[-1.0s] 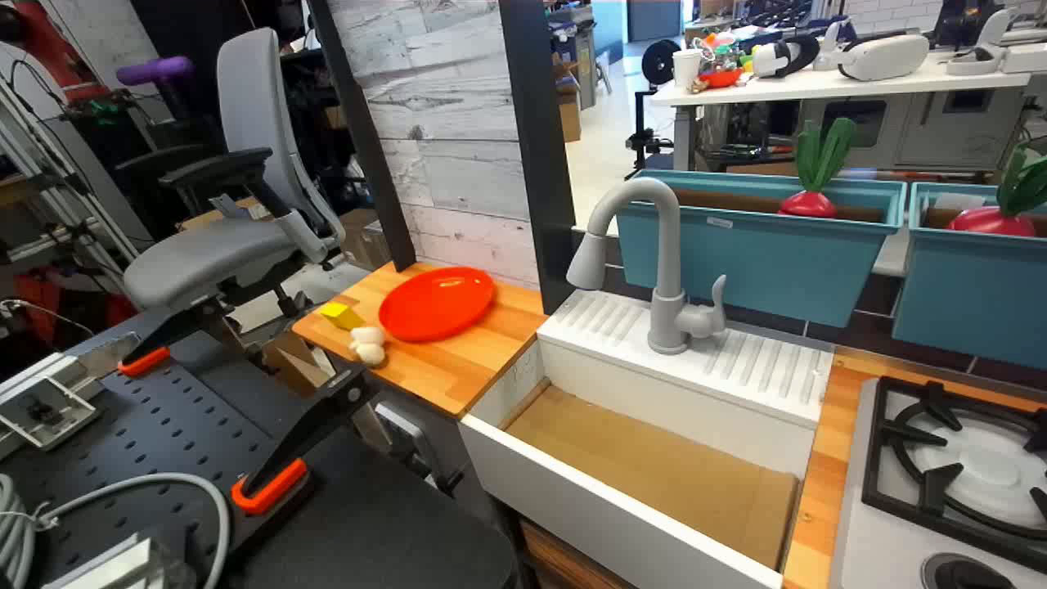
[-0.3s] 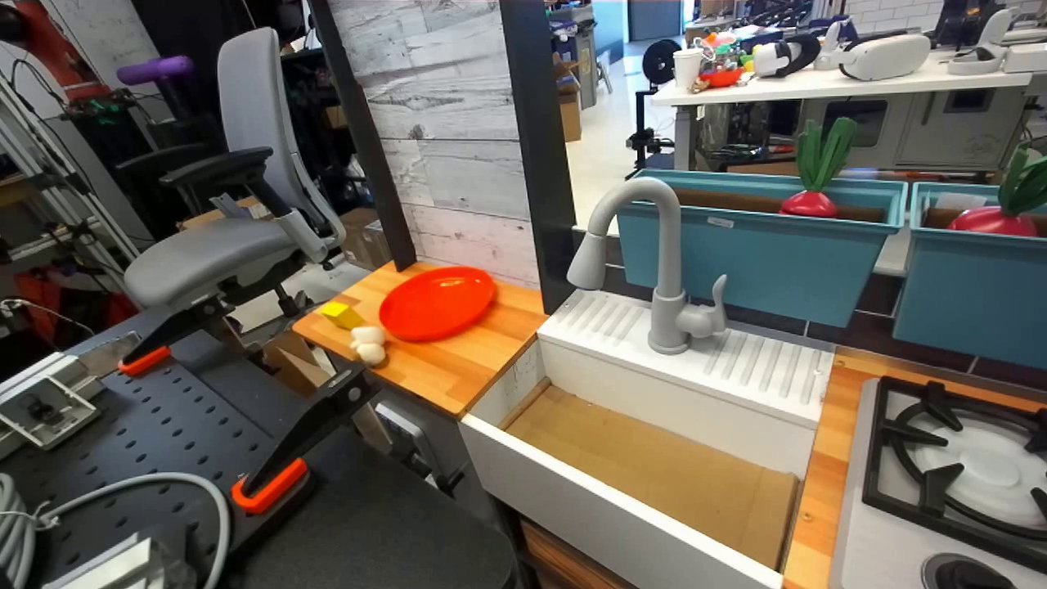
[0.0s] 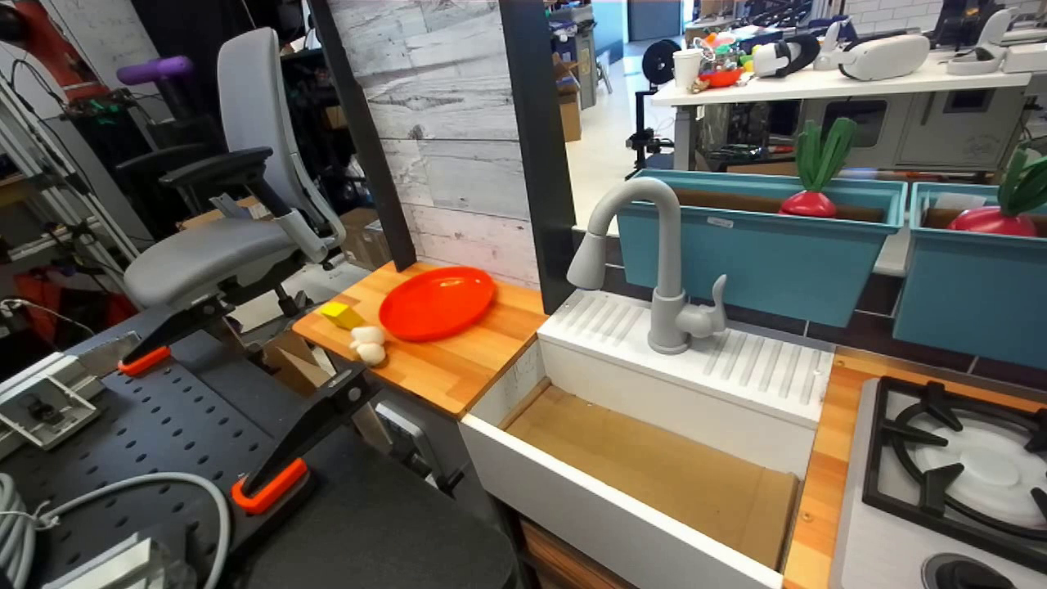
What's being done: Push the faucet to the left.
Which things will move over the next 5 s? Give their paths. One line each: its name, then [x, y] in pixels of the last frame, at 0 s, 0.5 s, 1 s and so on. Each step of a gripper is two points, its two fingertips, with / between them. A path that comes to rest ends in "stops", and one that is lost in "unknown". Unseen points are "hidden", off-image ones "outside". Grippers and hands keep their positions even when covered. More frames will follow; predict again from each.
gripper: outside outside [421, 40]/[400, 35] [527, 115]/[499, 95] [590, 177]/[557, 149] [614, 218]/[582, 181] [617, 248]/[587, 209] [611, 259]/[598, 241] [606, 253]/[597, 241] [598, 249]/[591, 236] [592, 236]/[588, 222]

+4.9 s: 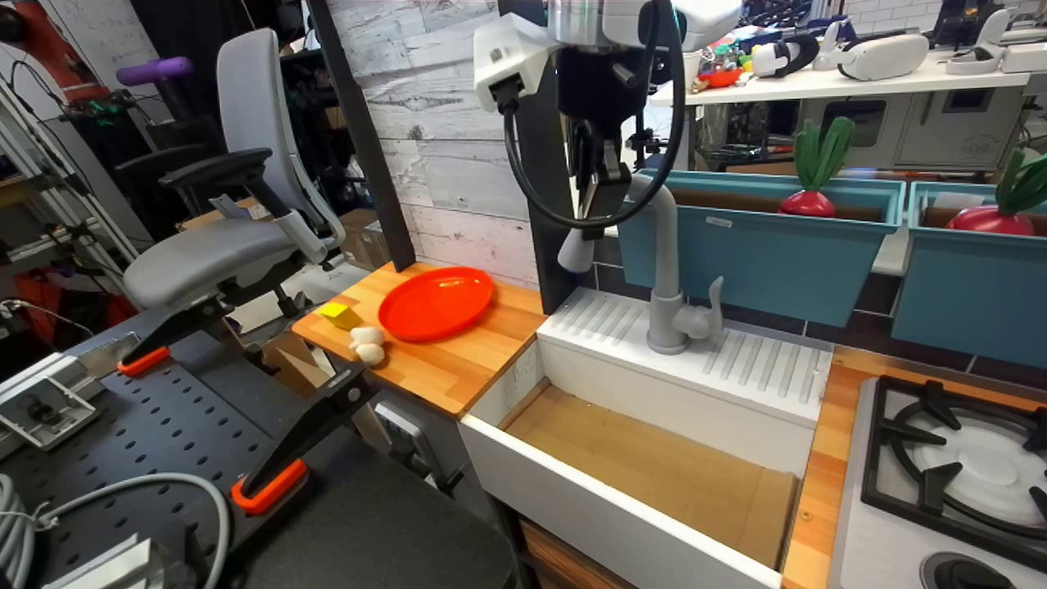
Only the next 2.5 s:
gripper: [593, 240]/[588, 226] [591, 233]/[588, 219] [591, 229]/[589, 214] [589, 205]/[584, 163] [566, 178]/[556, 131] [520, 163]/[495, 114]

